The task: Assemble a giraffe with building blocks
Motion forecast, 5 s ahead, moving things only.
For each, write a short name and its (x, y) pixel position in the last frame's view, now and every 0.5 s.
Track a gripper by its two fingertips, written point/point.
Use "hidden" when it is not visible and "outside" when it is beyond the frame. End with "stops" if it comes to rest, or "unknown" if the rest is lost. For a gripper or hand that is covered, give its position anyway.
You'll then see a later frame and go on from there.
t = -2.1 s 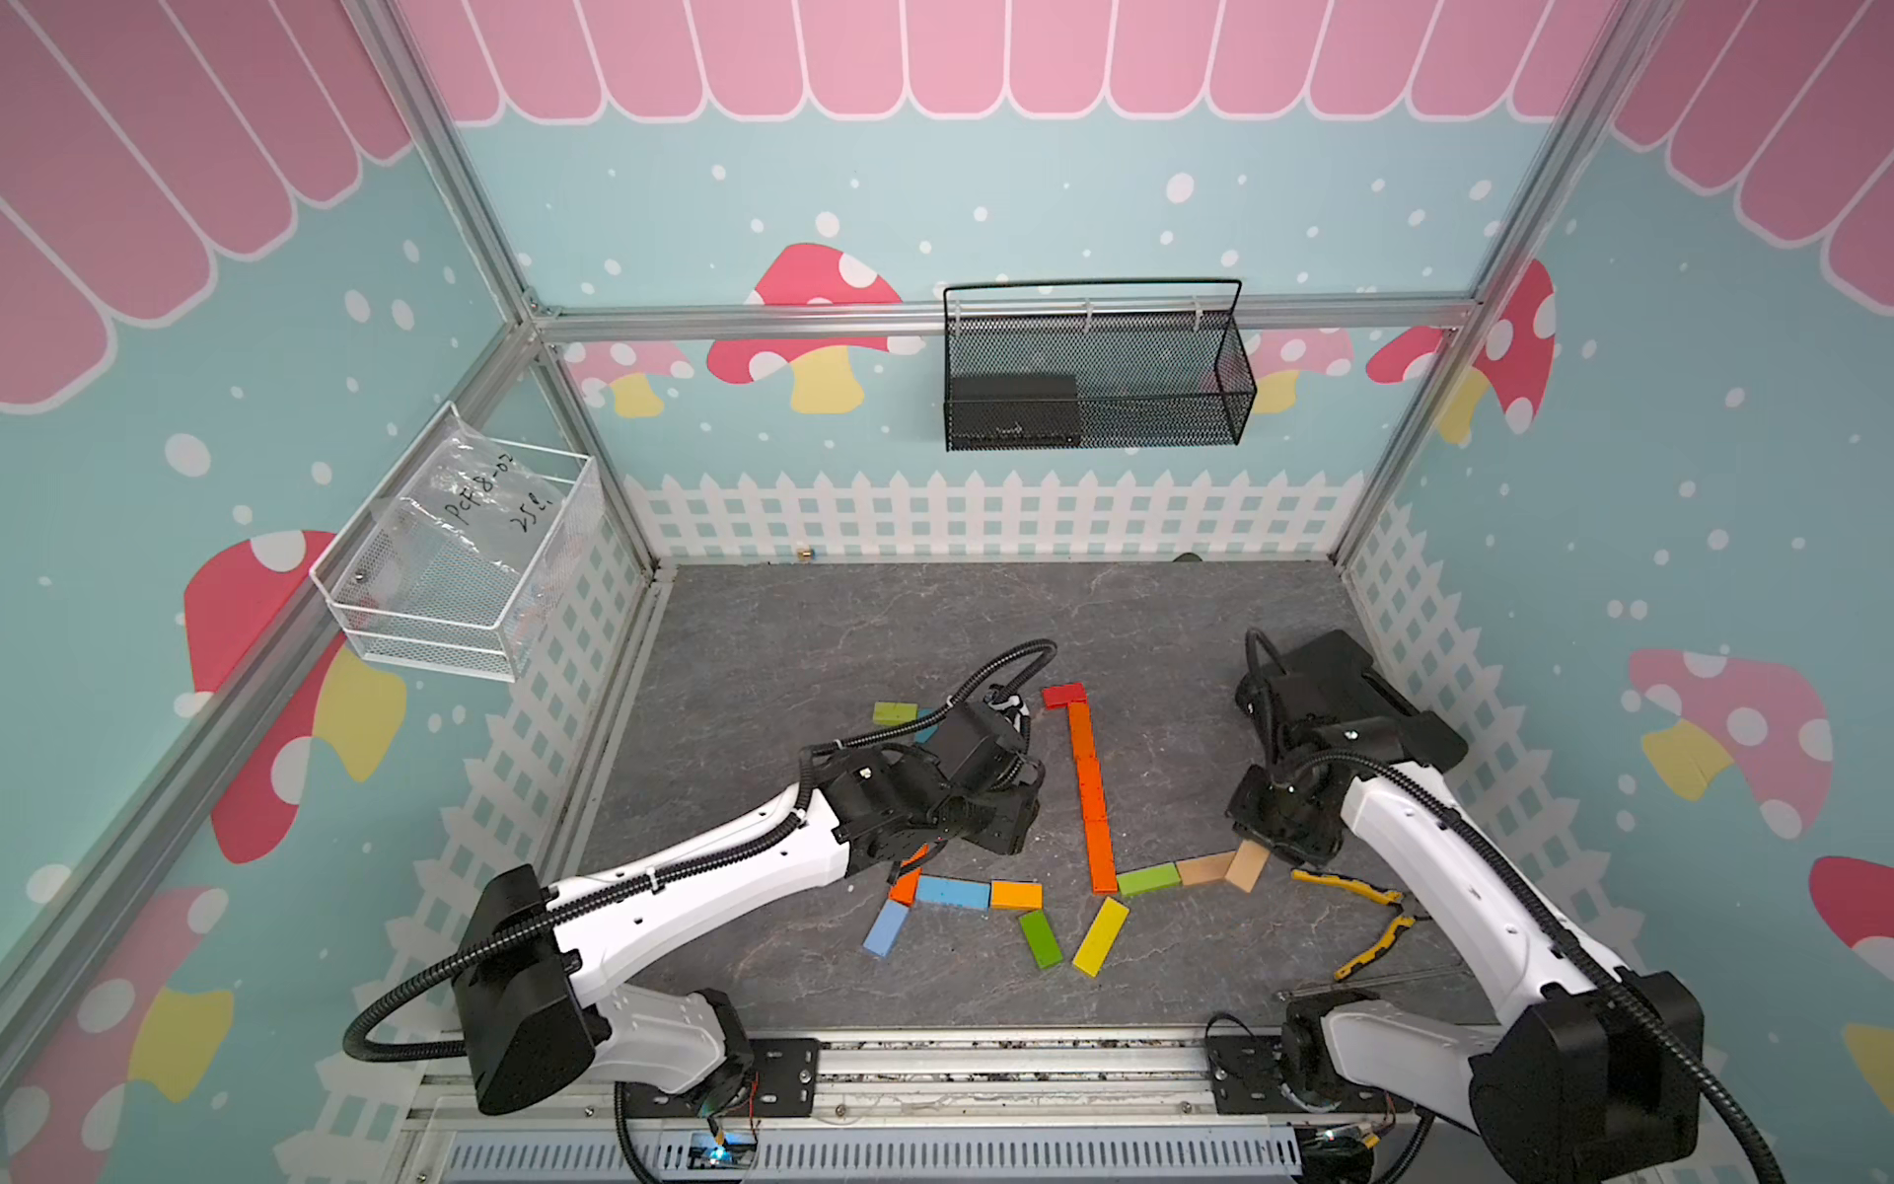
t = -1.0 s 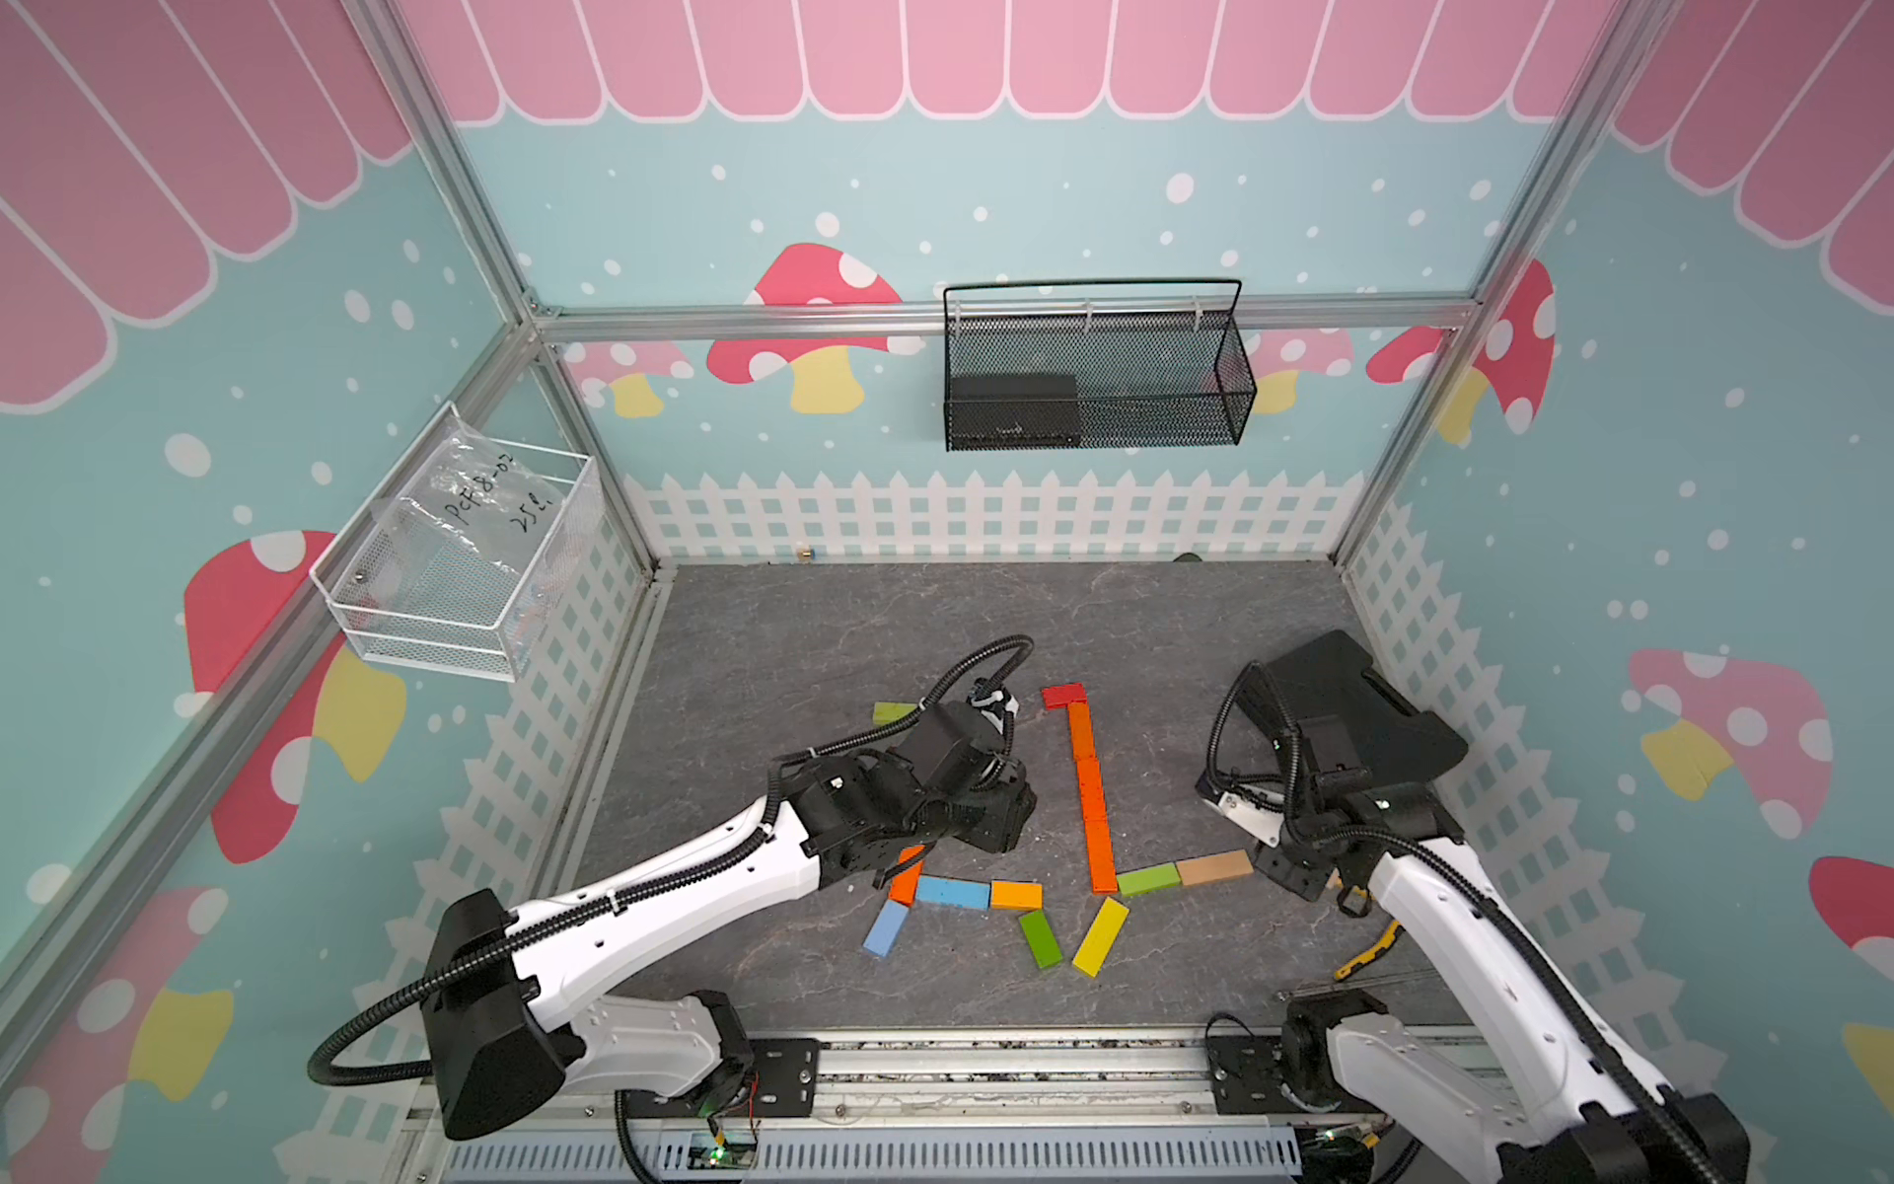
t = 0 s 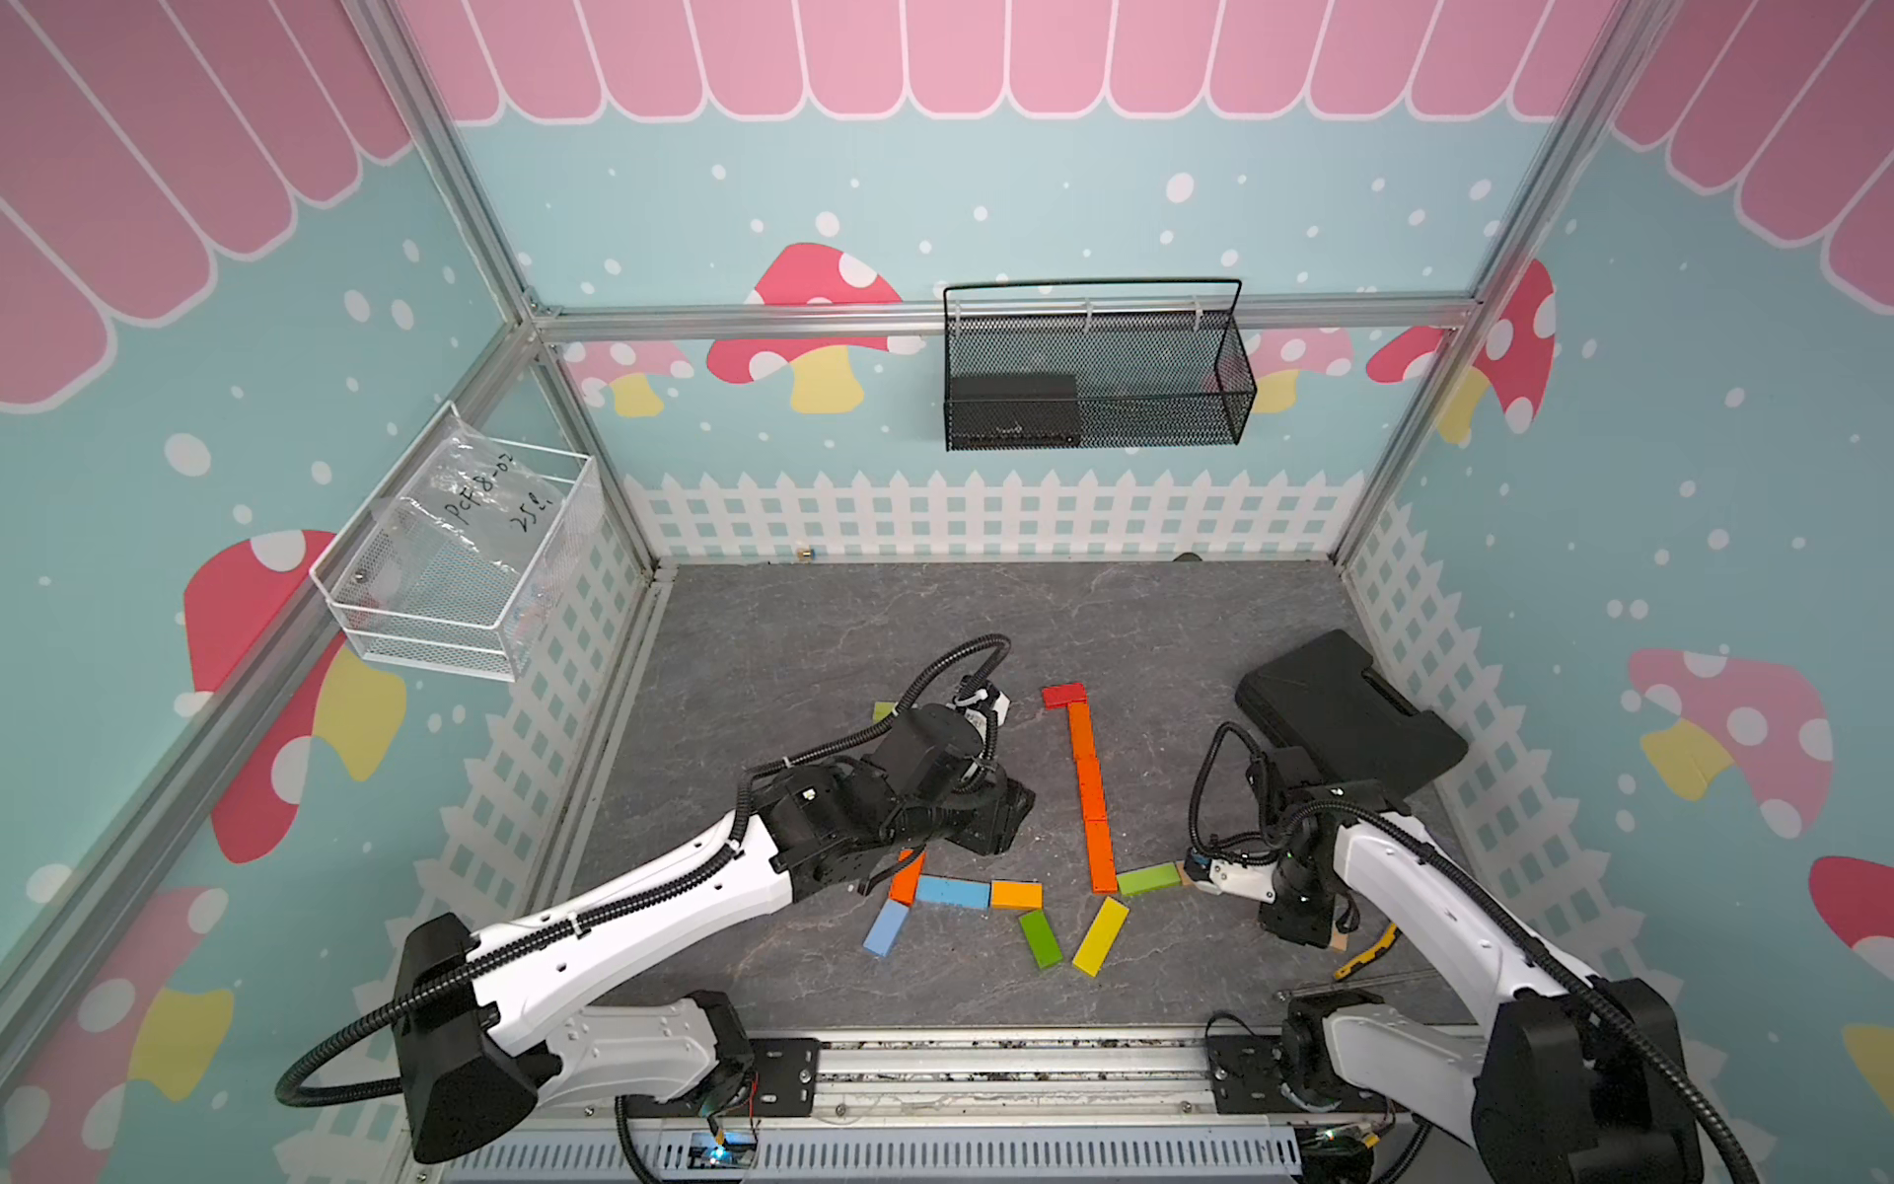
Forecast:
tan wooden block: (1320, 926) (1303, 909) (1290, 913) (1283, 915) (1281, 920) (1281, 925) (1282, 927) (1284, 929) (1281, 915) (1278, 903) (1276, 898)
robot's right gripper: (1285, 934)/(1288, 911) (1276, 913)/(1279, 891) (1267, 919)/(1270, 898) (1258, 915)/(1264, 895) (1260, 926)/(1269, 901) (1261, 924)/(1268, 906) (1252, 931)/(1265, 903) (1257, 923)/(1266, 905) (1255, 905)/(1266, 889) (1255, 895)/(1267, 880) (1249, 889)/(1266, 869)

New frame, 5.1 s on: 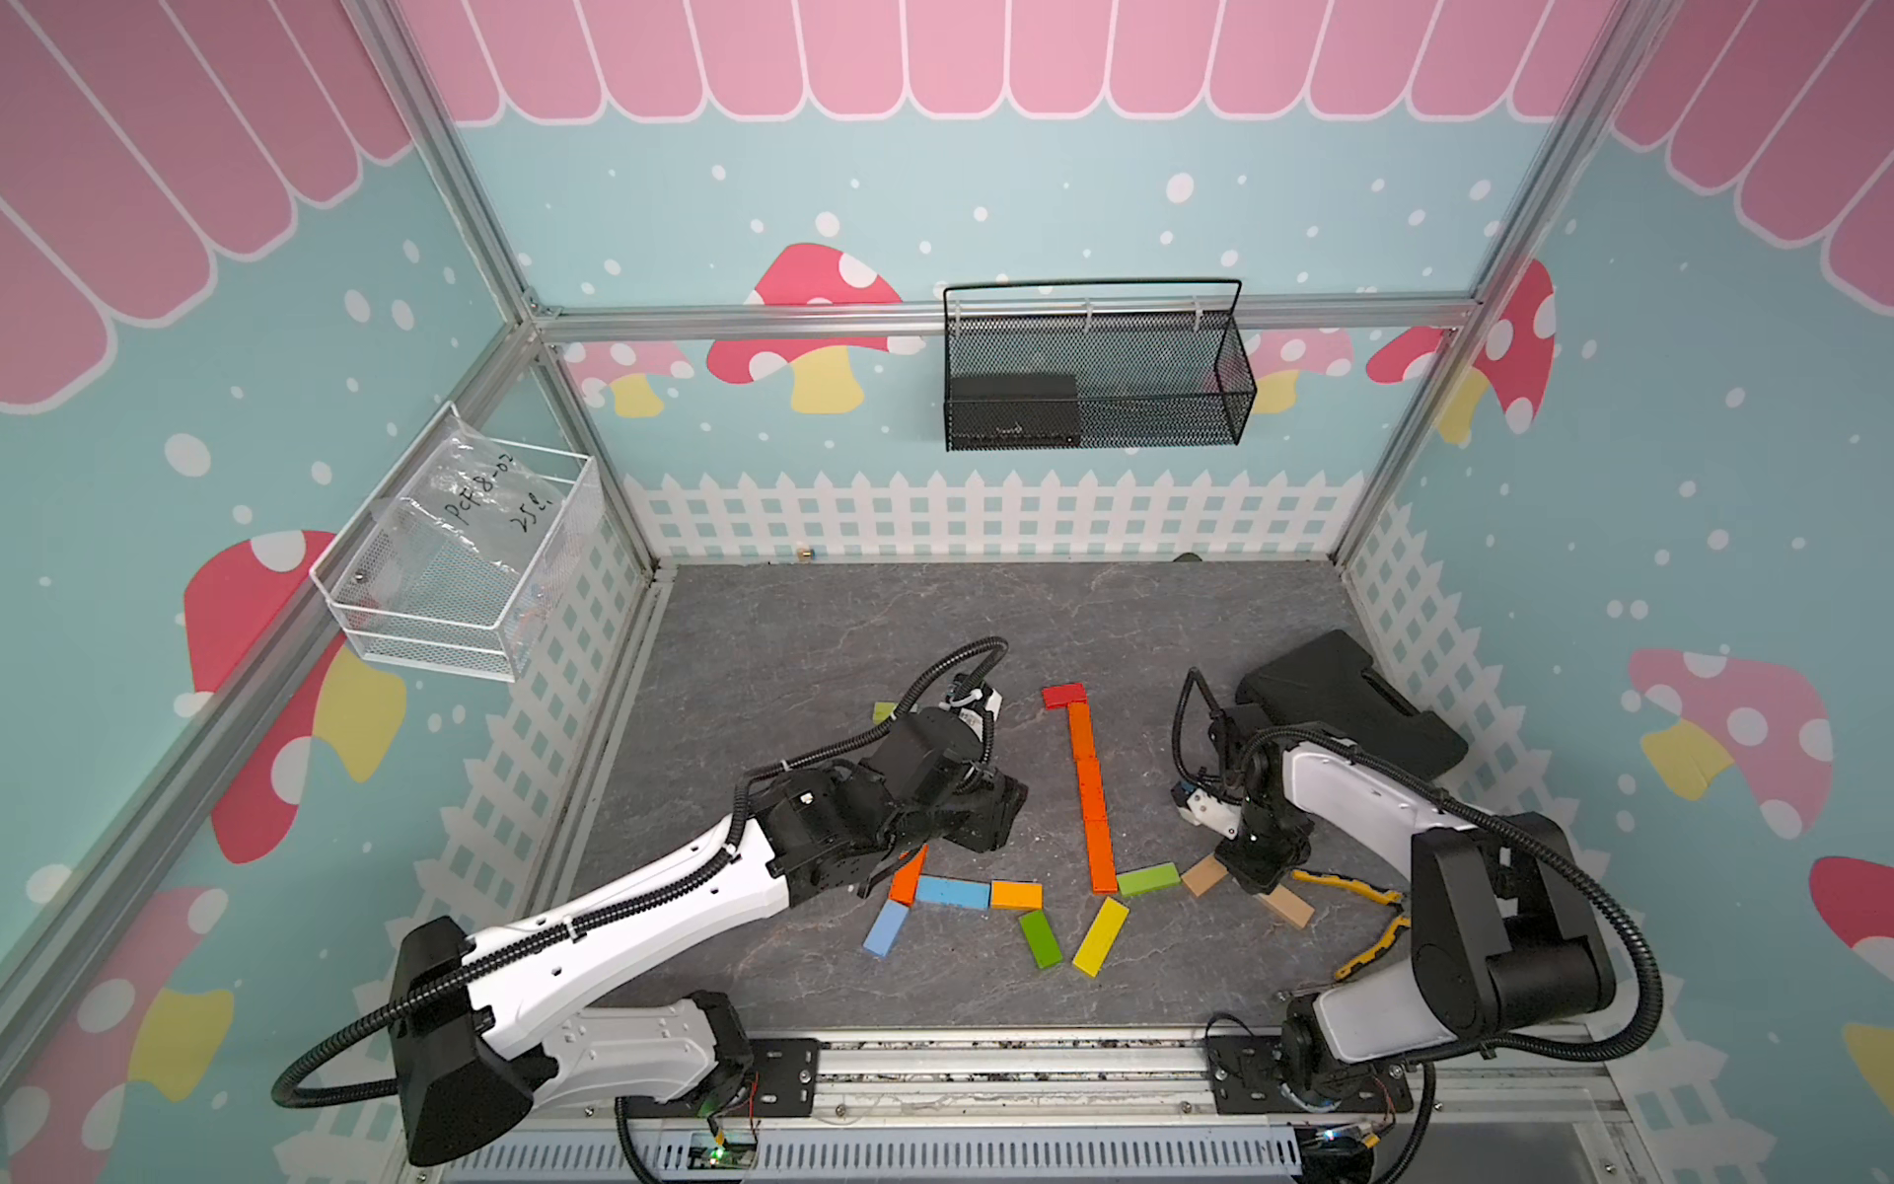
robot's right gripper: (1249, 888)/(1266, 868) (1242, 880)/(1266, 851) (1227, 847)/(1238, 804) (1209, 854)/(1208, 809) (1208, 879)/(1203, 833) (1210, 893)/(1203, 846) (1209, 897)/(1201, 851) (1205, 895)/(1198, 849) (1201, 889)/(1194, 843) (1198, 885)/(1193, 840) (1193, 856)/(1191, 807)

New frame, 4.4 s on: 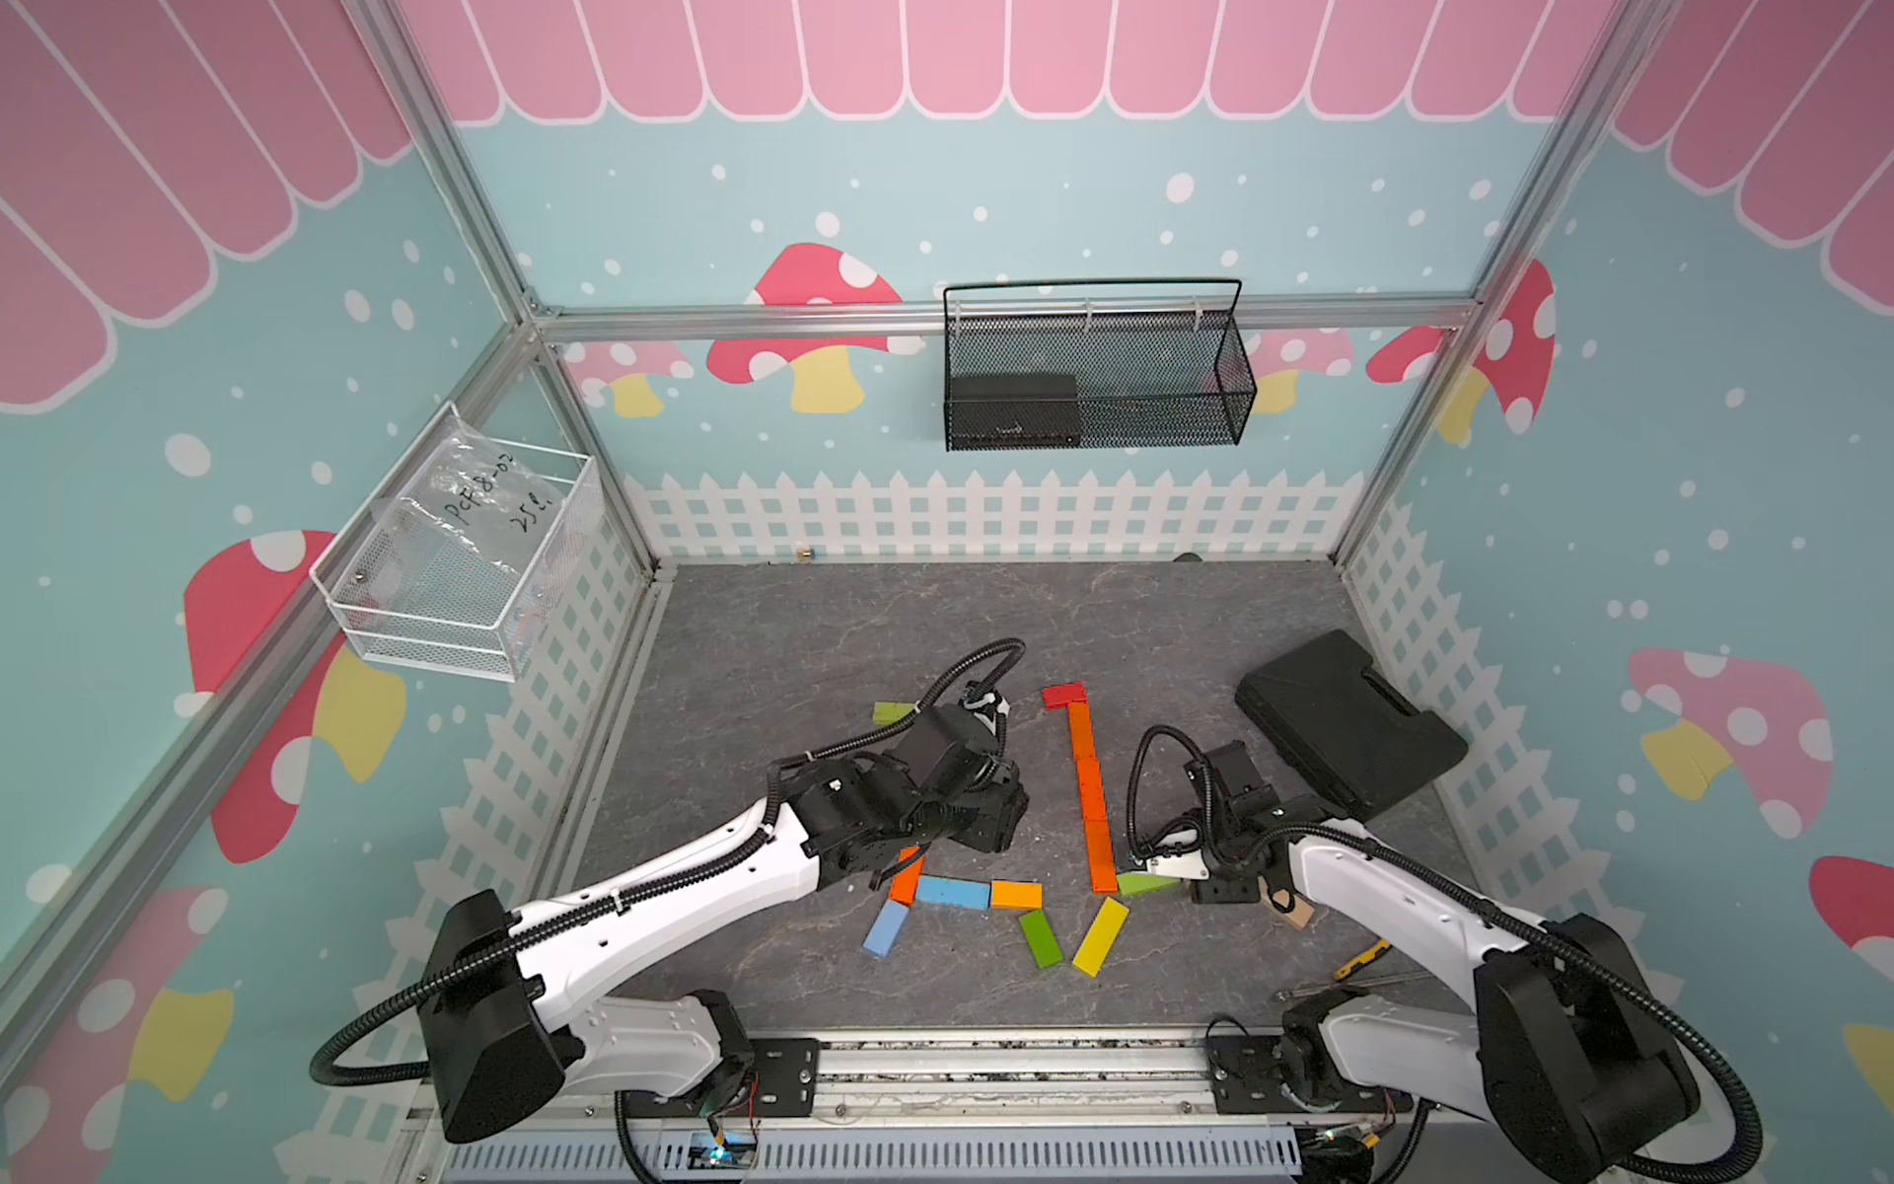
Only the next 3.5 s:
robot's left gripper: (977, 785)/(1026, 803) (977, 785)/(1026, 803) (940, 741)/(992, 756) (759, 679)/(817, 665) (681, 735)/(750, 700) (665, 738)/(732, 705) (693, 703)/(765, 681) (713, 709)/(785, 694)
robot's right gripper: (1199, 885)/(1193, 840) (1195, 868)/(1191, 821) (1154, 732)/(1184, 687) (1192, 689)/(1248, 671) (1257, 724)/(1316, 726) (1244, 716)/(1301, 718) stops

